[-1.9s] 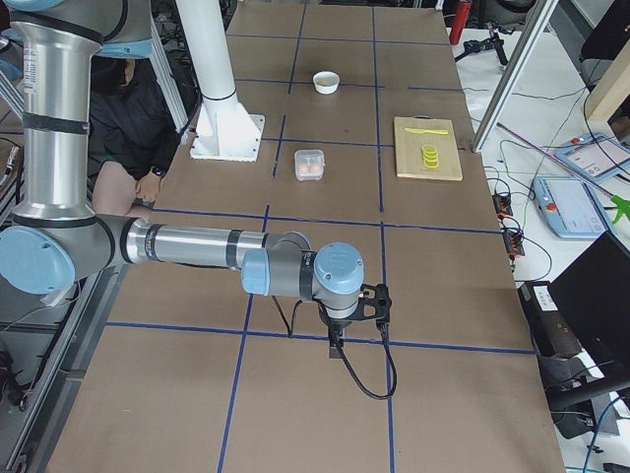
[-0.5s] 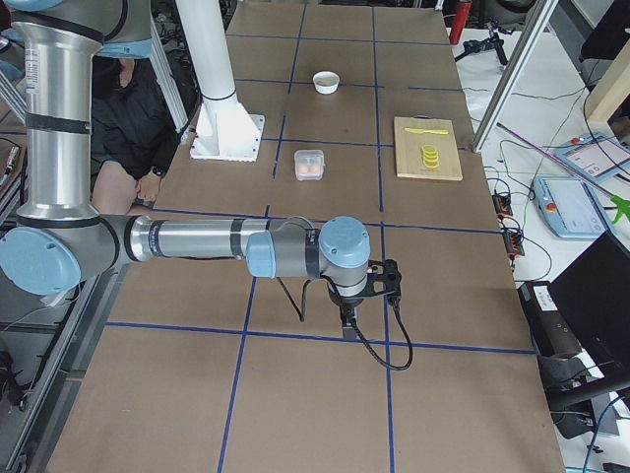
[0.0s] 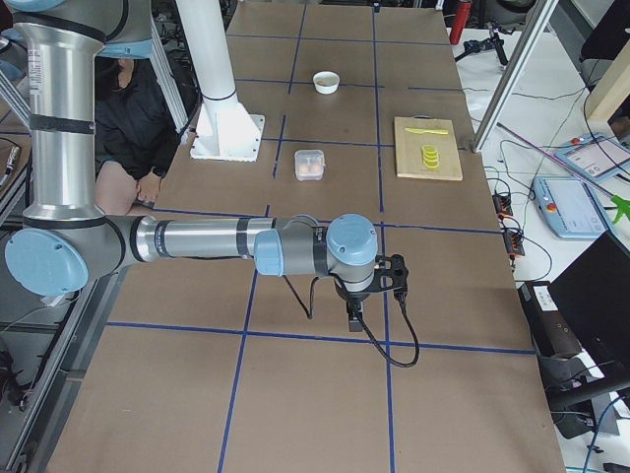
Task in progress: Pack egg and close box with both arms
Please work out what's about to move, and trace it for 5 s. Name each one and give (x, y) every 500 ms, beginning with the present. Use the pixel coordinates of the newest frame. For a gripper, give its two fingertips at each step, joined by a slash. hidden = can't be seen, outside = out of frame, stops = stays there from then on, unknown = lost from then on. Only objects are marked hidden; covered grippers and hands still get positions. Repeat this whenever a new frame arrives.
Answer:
robot's left gripper: (380, 10)/(373, 16) (358, 27)/(355, 35) (336, 50)/(337, 58) (327, 62)/(327, 70) (324, 68)/(325, 76) (323, 71)/(324, 79) (323, 74)/(324, 82) (321, 76)/(321, 84) stops

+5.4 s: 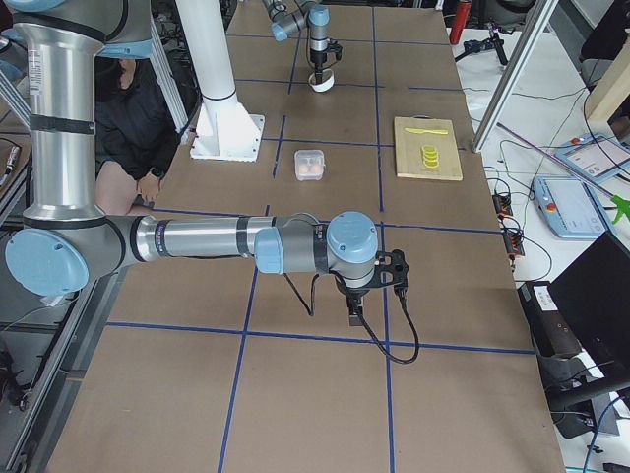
brown egg: (320, 83) (320, 84) (321, 84) (326, 81) (336, 76) (337, 80) (329, 102) (317, 134) (314, 149) (315, 156) (315, 163)
robot's left gripper: (316, 81)/(316, 89) (315, 82)/(315, 89) (316, 80)/(316, 88) (323, 77)/(324, 85) (338, 71)/(341, 79) (336, 84)/(340, 88) (319, 118)/(323, 119) (314, 146)/(317, 146) (315, 152)/(317, 152) (315, 152)/(318, 153) (318, 144)/(321, 143)

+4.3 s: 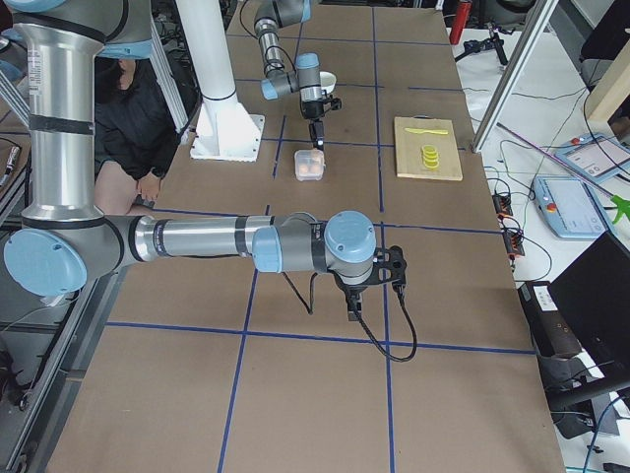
robot's left gripper: (315, 153)/(318, 153) (316, 148)/(319, 148) (323, 130)/(326, 129) (333, 99)/(335, 102) (352, 69)/(355, 74) (365, 39)/(367, 47) (377, 20)/(377, 29) (380, 13)/(380, 23) (378, 14)/(378, 24) (373, 13)/(370, 24) outside/(371, 5)
robot's right gripper: (352, 275)/(354, 310) (352, 275)/(354, 311) (354, 266)/(354, 301) (355, 226)/(353, 257) (342, 198)/(338, 224) (322, 178)/(318, 202) (302, 179)/(302, 186) (297, 166)/(297, 166) (310, 123)/(310, 123) (322, 104)/(322, 115) (352, 114)/(352, 135)

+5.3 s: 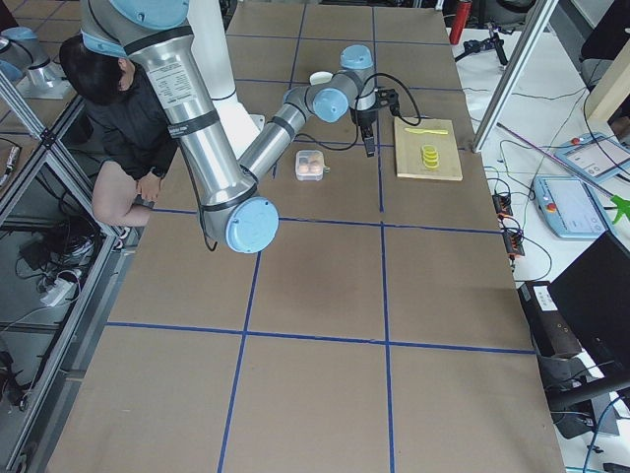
robot's left gripper: outside outside outside outside stops
robot's right gripper: (366, 141)/(371, 160) (368, 197)/(379, 219) (351, 241)/(361, 270) (346, 275)/(353, 307) (346, 285)/(350, 318) (346, 290)/(349, 324) (346, 294)/(348, 328) (344, 314)/(345, 350) (348, 323)/(348, 361) (351, 320)/(351, 357) (352, 318)/(353, 355)

